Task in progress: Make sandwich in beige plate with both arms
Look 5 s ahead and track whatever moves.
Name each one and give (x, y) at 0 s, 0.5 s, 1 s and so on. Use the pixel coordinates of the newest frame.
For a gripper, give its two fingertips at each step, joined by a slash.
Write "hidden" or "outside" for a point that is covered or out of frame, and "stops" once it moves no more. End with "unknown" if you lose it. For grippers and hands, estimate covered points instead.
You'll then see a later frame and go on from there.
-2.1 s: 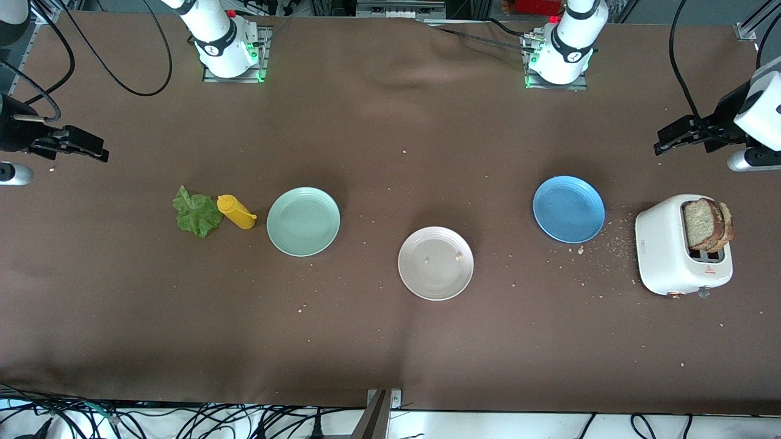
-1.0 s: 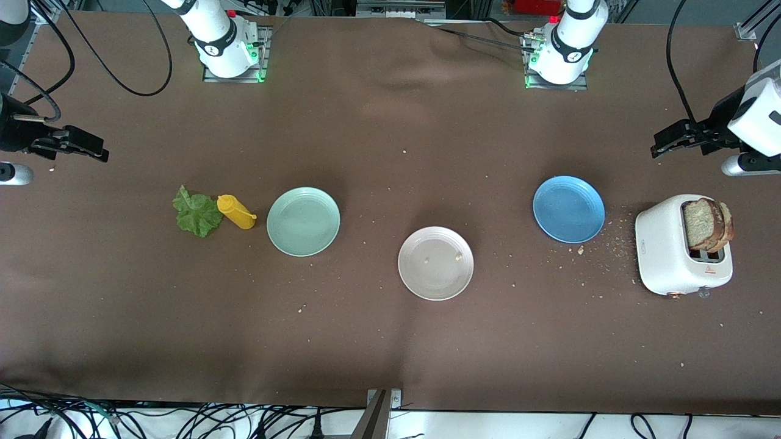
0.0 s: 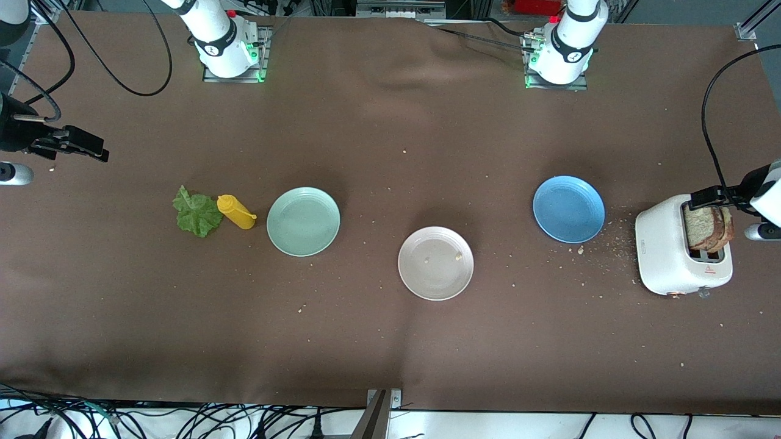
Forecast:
bread slice: (699, 226) (699, 226) (699, 226) (699, 226) (699, 226) (649, 222) (598, 219) (538, 218) (447, 228) (431, 246) (435, 250)
robot's left gripper: (691, 205)/(735, 205) (683, 220)/(725, 221) (680, 226)/(720, 227) (665, 233)/(704, 235) (677, 240)/(699, 242) (702, 235)/(708, 236) (710, 218)/(715, 219) (534, 231)/(537, 232) (450, 243)/(452, 243) (436, 258)/(438, 258) (434, 261)/(449, 261)
robot's right gripper: (56, 155)/(104, 157) (56, 155)/(104, 157) (56, 155)/(104, 157) (56, 155)/(104, 157) (56, 155)/(104, 157) (56, 155)/(104, 157) (56, 155)/(104, 157) (57, 155)/(104, 157) (74, 156)/(119, 156) (87, 185)/(122, 172) (128, 212)/(147, 183)

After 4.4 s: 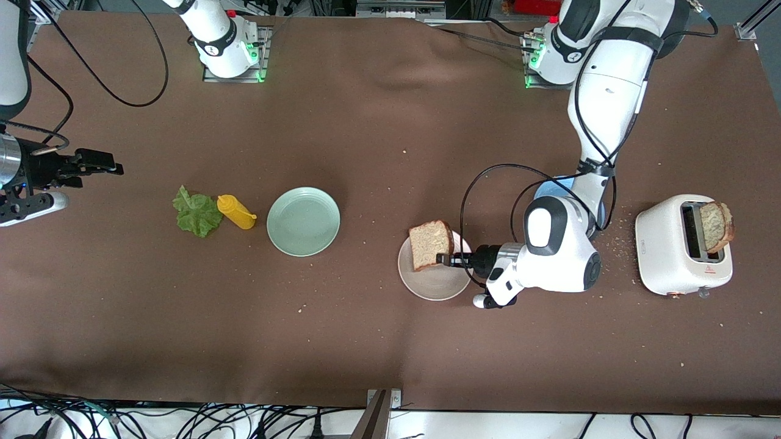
yellow mustard bottle: (236, 211) (236, 211) (236, 211) (236, 211) (236, 211) (236, 209) (243, 220) (288, 232) (323, 229) (338, 211) (361, 196)
robot's left gripper: (436, 257)/(439, 257) (433, 260)/(445, 260) (466, 277)/(491, 276) (549, 278)/(580, 278) (620, 249)/(662, 250) (660, 234)/(708, 234) (655, 234)/(702, 234) stops
robot's right gripper: (81, 182)/(119, 170) (120, 208)/(141, 182) (171, 223)/(176, 188) (207, 228)/(204, 195) (235, 224)/(231, 192) (247, 214)/(245, 197) (252, 220)/(251, 211) (285, 233)/(285, 229) (329, 230)/(330, 226) (345, 216)/(347, 213) (364, 208)/(365, 206)

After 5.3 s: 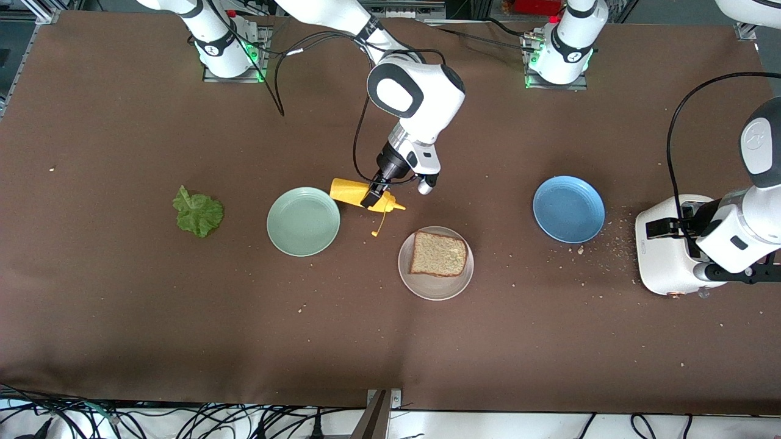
yellow mustard bottle: (365, 195) (338, 217) (312, 239) (282, 243) (251, 228) (238, 218) (240, 216) stops
robot's right gripper: (362, 208)/(363, 206) (353, 213)/(355, 211) (317, 236)/(319, 232) (285, 243)/(285, 239) (257, 228)/(256, 224) (249, 213)/(248, 210) (255, 215)/(253, 206) (228, 225)/(220, 193) (180, 222)/(180, 187) (173, 235)/(184, 205) (189, 228)/(201, 204)

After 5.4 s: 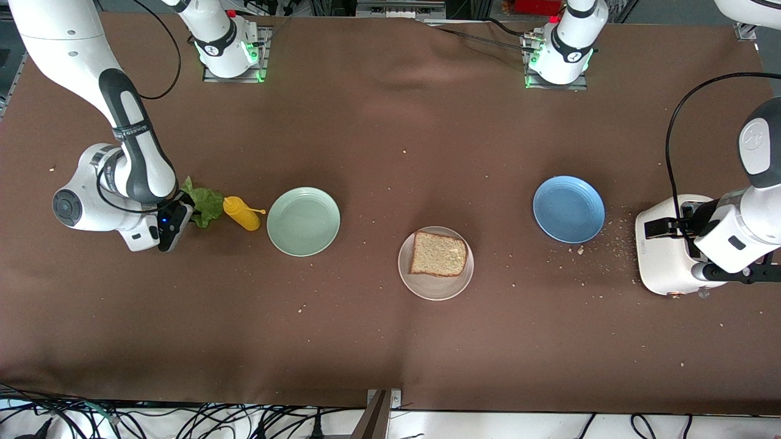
bread slice: (716, 227) (716, 227) (716, 227) (716, 227) (716, 227) (716, 227) (719, 227) (730, 228) (738, 226) (631, 225) (508, 228)
green lettuce leaf: (200, 205) (195, 207) (197, 191) (232, 167) (307, 186) (382, 234) (419, 264) (430, 270) stops
robot's left gripper: (647, 233)/(694, 234) (647, 233)/(694, 234) (648, 233)/(694, 233) (674, 228)/(720, 230) (709, 221)/(751, 225) (705, 222)/(745, 225) (714, 224)/(729, 226) (737, 228)/(741, 228) (765, 221)/(769, 222) (669, 215)/(671, 216) (517, 223)/(519, 224)
robot's right gripper: (193, 219)/(197, 212) (185, 218)/(186, 218) (186, 202)/(186, 201) (219, 169)/(220, 168) (297, 193)/(298, 193) (380, 236)/(381, 237) (405, 267)/(405, 268) (419, 268)/(420, 271) (417, 256)/(426, 276) (362, 235)/(388, 254) (273, 228)/(309, 237)

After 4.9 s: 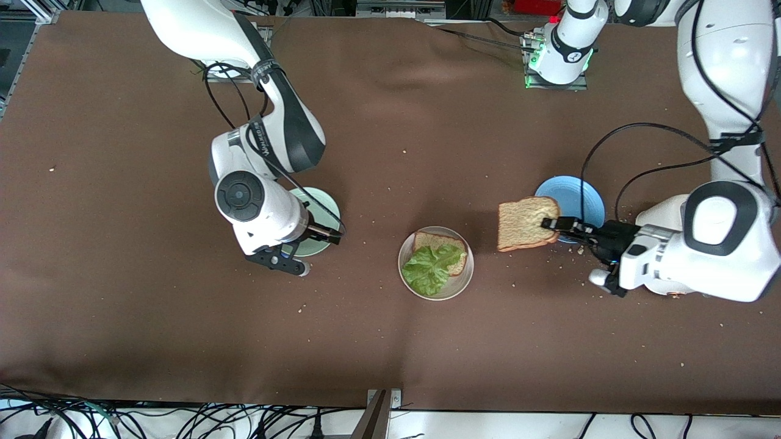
bread slice: (528, 224) (448, 238) (437, 243) (429, 250) (433, 250) stops
robot's left gripper: (543, 222)/(545, 223) (457, 234)/(459, 234) (445, 240)/(447, 241) (439, 250)/(441, 250) (440, 251)/(453, 251) (474, 270)/(494, 267) (579, 271)/(611, 270) (633, 250)/(676, 251) (648, 190)/(697, 192) (650, 159)/(697, 160) (662, 157)/(708, 156)
robot's right gripper: (297, 228)/(332, 239) (201, 218)/(242, 223) (148, 203)/(188, 208) (88, 173)/(130, 179) (67, 148)/(110, 155) (60, 155)/(106, 162) stops

